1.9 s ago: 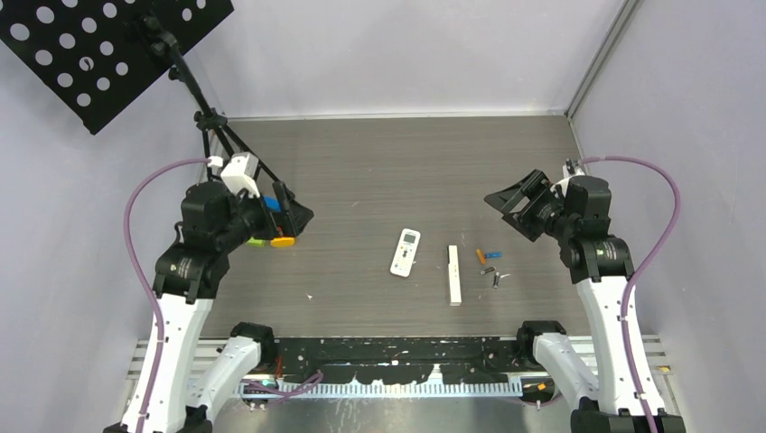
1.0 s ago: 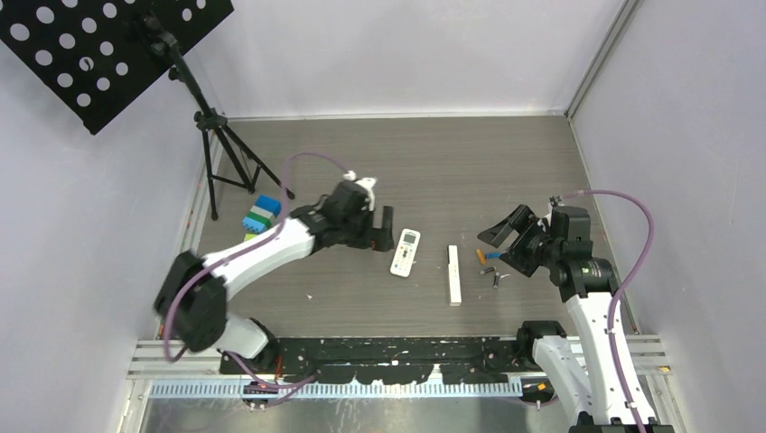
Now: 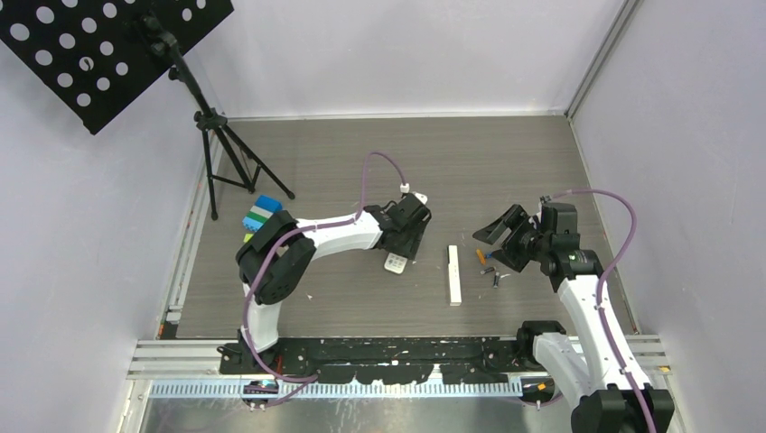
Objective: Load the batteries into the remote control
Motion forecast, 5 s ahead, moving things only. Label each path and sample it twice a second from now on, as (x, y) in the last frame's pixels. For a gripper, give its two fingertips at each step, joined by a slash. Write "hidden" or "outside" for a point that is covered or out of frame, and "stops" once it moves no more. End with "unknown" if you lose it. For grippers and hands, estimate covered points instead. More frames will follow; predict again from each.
white remote control: (401, 250) (397, 214) (401, 196) (406, 191) (406, 196) (393, 210) (379, 225) (372, 244) (370, 249) (367, 256) (363, 261)
small grey battery cover: hidden hidden hidden hidden hidden (394, 225) (387, 233) (381, 251) (381, 256) (380, 262) (377, 267)
robot's left gripper: (395, 247)/(411, 253) (395, 216)/(411, 218) (405, 204)/(416, 198) (409, 194)/(416, 186) (393, 196)/(410, 185) (378, 203)/(398, 191) (376, 218)/(385, 212) (368, 233)/(374, 230) (362, 249)/(367, 247) stops
robot's right gripper: (475, 235)/(492, 253) (446, 220)/(460, 233) (409, 206)/(417, 217) (391, 208)/(395, 212) (392, 221)/(402, 216) (392, 235)/(405, 223) (387, 251)/(398, 234) (385, 255)/(405, 234) (401, 259)/(411, 264) (392, 252)/(399, 258) (384, 253)/(393, 261)

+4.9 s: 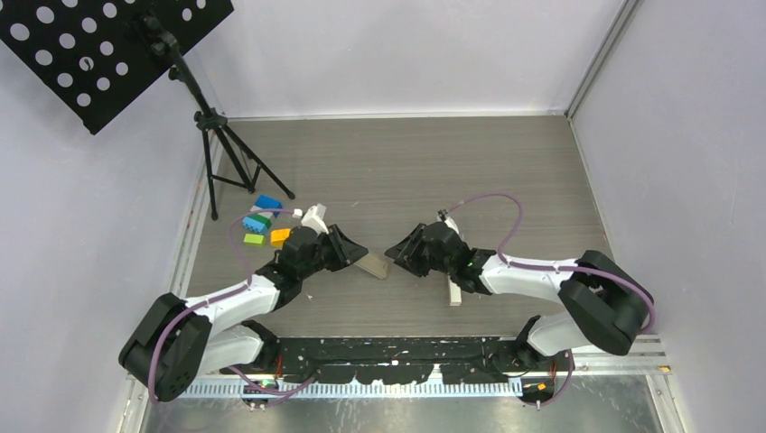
white remote control: (364, 261) (362, 260) (361, 258) (360, 254) (358, 249) (357, 246) (360, 247) (372, 249) (384, 251) (383, 247) (379, 243)
small grey battery cover: (377, 267) (375, 266) (375, 264) (373, 260) (370, 256) (370, 252) (373, 248) hidden hidden hidden hidden
robot's left gripper: (360, 251)/(366, 249) (359, 251)/(364, 249) (360, 250)/(366, 248) (361, 246)/(366, 244) (358, 240)/(364, 238) (356, 240)/(363, 238) (353, 237)/(360, 235) (349, 241)/(357, 242) (387, 241)/(390, 244) (392, 232)/(396, 237) (394, 214)/(397, 213)
robot's right gripper: (387, 253)/(395, 260) (381, 255)/(389, 262) (378, 256)/(386, 264) (377, 252)/(383, 260) (374, 248)/(378, 254) (374, 250)/(379, 254) (387, 240)/(392, 245) (396, 236)/(413, 239) (388, 277)/(394, 266) (383, 276)/(384, 272) (380, 260)/(381, 258)

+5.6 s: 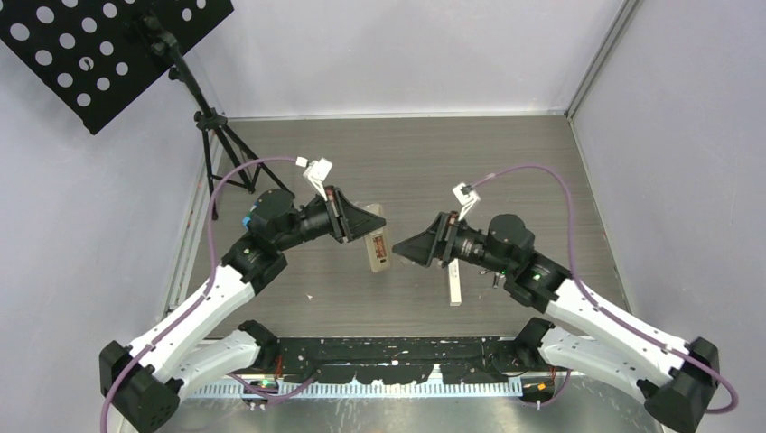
white remote control: (376, 238) (367, 254) (364, 260) (365, 266) (367, 268) (375, 261) (383, 246) (386, 233) stops
black battery: (496, 280) (496, 280) (496, 280) (496, 280) (492, 277) hidden hidden (394, 243) (391, 242) stops
robot's left gripper: (381, 218)/(385, 220) (373, 236)/(377, 238) (370, 245)/(375, 247) (373, 250)/(377, 252) (374, 253)/(378, 254) (380, 246)/(384, 246) (390, 222)/(394, 222) (389, 216)/(393, 214) (390, 217)/(393, 214) (385, 218)/(388, 214) (383, 214)/(386, 212)
robot's right gripper: (394, 246)/(407, 242) (465, 231)/(485, 239) (492, 262)/(506, 269) (494, 275)/(506, 283) (493, 275)/(498, 278) (493, 264)/(494, 265) (428, 236)/(430, 236) (391, 233)/(393, 233) (387, 230)/(391, 227) (387, 244)/(401, 235) (395, 235)/(420, 231)

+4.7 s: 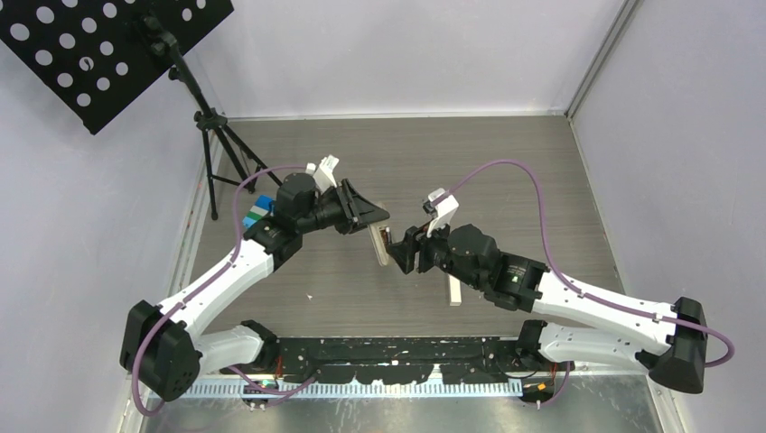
white remote control: (381, 233) (381, 227) (381, 214) (381, 212) (382, 209) (386, 208) (386, 206) (387, 205) (388, 205) (390, 207) (379, 228)
black battery: (388, 242) (389, 235) (389, 221) (388, 218) (389, 216) (392, 215) (392, 213) (393, 211) (394, 211) (396, 213) (384, 237)
robot's left gripper: (384, 217)/(387, 214) (382, 209)/(386, 207) (379, 196)/(382, 193) (377, 194)/(380, 190) (378, 192)/(381, 188) (381, 190)/(384, 186) (384, 190)/(386, 186) (384, 189)/(386, 184) (386, 189)/(388, 184) (388, 190)/(390, 185) (378, 214)/(381, 213)
robot's right gripper: (387, 248)/(405, 237) (404, 227)/(428, 234) (395, 211)/(407, 234) (387, 209)/(399, 234) (382, 197)/(390, 223) (389, 192)/(390, 215) (388, 190)/(387, 210) (387, 194)/(387, 207) (388, 196)/(388, 205) (391, 197)/(393, 210) (424, 196)/(437, 207)

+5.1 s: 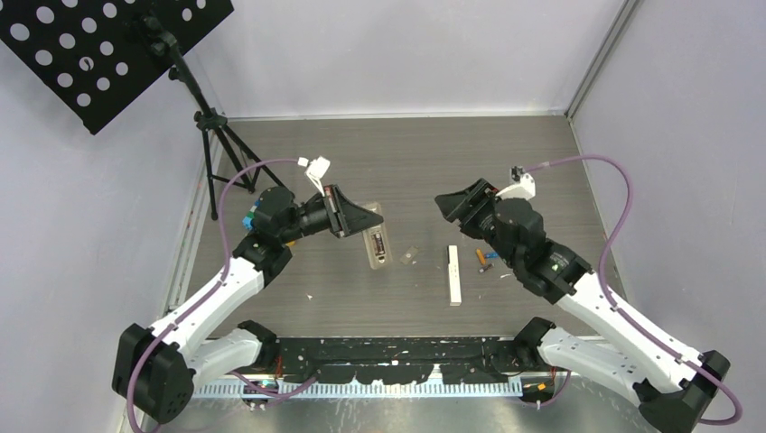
white remote control: (376, 236) (375, 238) (376, 239) (377, 240) (379, 240) (384, 240) (390, 243) (393, 241) (394, 240) (394, 239) (394, 220)
black battery: (379, 245) (378, 249) (379, 250) (379, 251) (381, 250) (388, 249) (394, 249) (396, 247) (395, 245) (395, 242) (398, 224)
blue battery: (492, 255) (492, 255) (492, 255) (492, 255) (478, 242) (437, 222) (398, 234) (397, 239) (395, 242) hidden (395, 223)
robot's left gripper: (379, 216)/(381, 217) (380, 220)/(382, 223) (381, 220)/(383, 223) (382, 222)/(384, 224) (382, 221)/(384, 223) (388, 223)/(391, 221) (393, 226)/(395, 223) (394, 223)/(396, 220) (394, 223)/(396, 219) (394, 221)/(395, 218) (393, 203)/(393, 198)
robot's right gripper: (439, 197)/(455, 208) (483, 235)/(496, 242) (492, 252)/(504, 260) (489, 250)/(500, 258) (493, 250)/(496, 252) (427, 223)/(430, 223) (398, 242)/(400, 242) (398, 243)/(400, 242) (394, 247)/(399, 245) (390, 246)/(403, 243) (406, 224)/(430, 228)

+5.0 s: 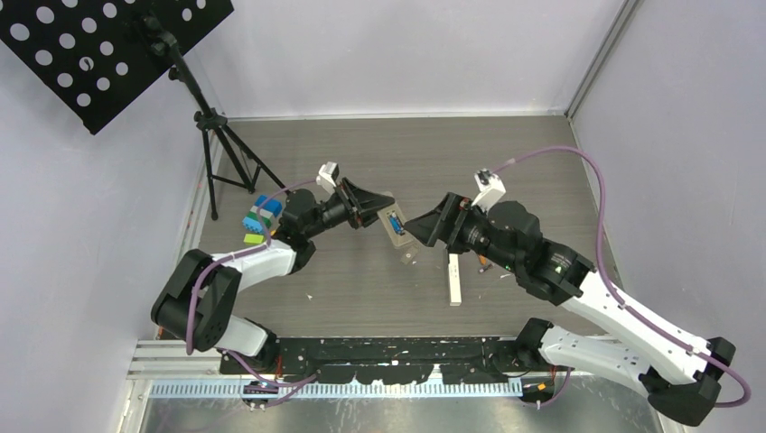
white remote control: (394, 220) (390, 198) (390, 197) (387, 197) (385, 208) (382, 216) (376, 231) (365, 248) stops
black battery: (399, 225) (395, 201) (395, 201) (392, 202) (390, 214) (387, 224) (381, 239) (371, 255) hidden (372, 260) (372, 260)
blue battery: (395, 224) (390, 200) (390, 199) (388, 200) (386, 215) (383, 224) (377, 239) (367, 255) stops
robot's left gripper: (393, 204)/(393, 199) (388, 181)/(386, 175) (388, 181)/(386, 175) (386, 179)/(384, 174) (382, 191)/(381, 187) (378, 195)/(379, 193) (371, 211)/(373, 210) (361, 229)/(364, 227) (362, 232)/(365, 230) stops
robot's right gripper: (406, 224)/(430, 228) (393, 208)/(406, 221) (386, 204)/(392, 213) (383, 203)/(388, 211) (389, 215)/(398, 223) (383, 226)/(388, 229) (386, 230)/(400, 233) (368, 260)/(390, 249) (362, 259)/(379, 249) (373, 253)/(379, 250) (371, 250)/(376, 249)

